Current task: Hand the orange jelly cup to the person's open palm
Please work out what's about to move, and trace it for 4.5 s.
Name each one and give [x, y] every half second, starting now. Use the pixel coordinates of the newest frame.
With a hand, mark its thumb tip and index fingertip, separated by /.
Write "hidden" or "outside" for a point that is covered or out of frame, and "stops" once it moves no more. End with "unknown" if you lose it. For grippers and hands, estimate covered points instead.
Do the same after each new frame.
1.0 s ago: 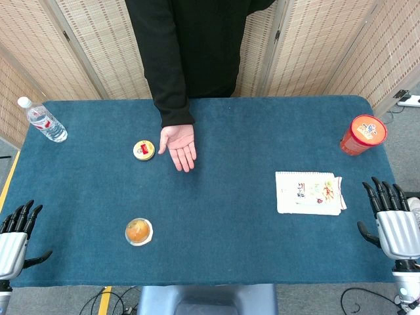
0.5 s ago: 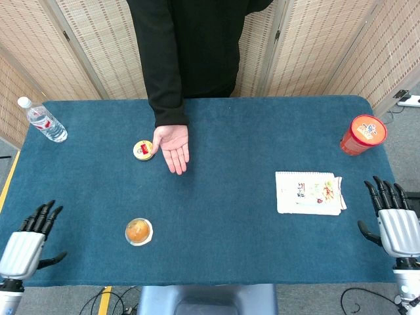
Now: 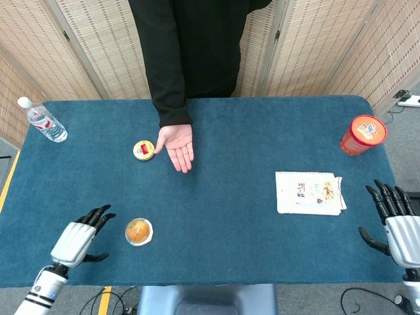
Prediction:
orange jelly cup: [138, 232] [138, 232] [139, 230] [143, 232] [144, 211] [174, 188] [182, 164] [177, 155] [179, 154] [178, 151]
left robot hand: [108, 255]/[115, 215] [132, 243]/[138, 212] [138, 243]/[143, 215] [142, 243]/[145, 218] [144, 224]/[146, 196] [172, 201]/[177, 172] [179, 177]/[188, 149] [171, 167]/[192, 127] [159, 190]/[175, 141] [62, 219]/[48, 173]
right robot hand: [360, 228]/[367, 186] [362, 239]/[366, 197] [363, 238]/[369, 196] [362, 239]/[367, 198] [369, 235]/[377, 193] [367, 232]/[373, 190] [371, 224]/[379, 182] [367, 221]/[375, 179] [364, 229]/[368, 187] [356, 226]/[359, 186]
person's hand: [156, 152]/[178, 170] [156, 155]/[179, 173] [156, 157]/[179, 174] [157, 157]/[178, 174] [156, 159]/[177, 175] [154, 163]/[172, 177] [160, 161]/[181, 179] [159, 154]/[182, 176] [161, 153]/[186, 174] [161, 154]/[184, 172]

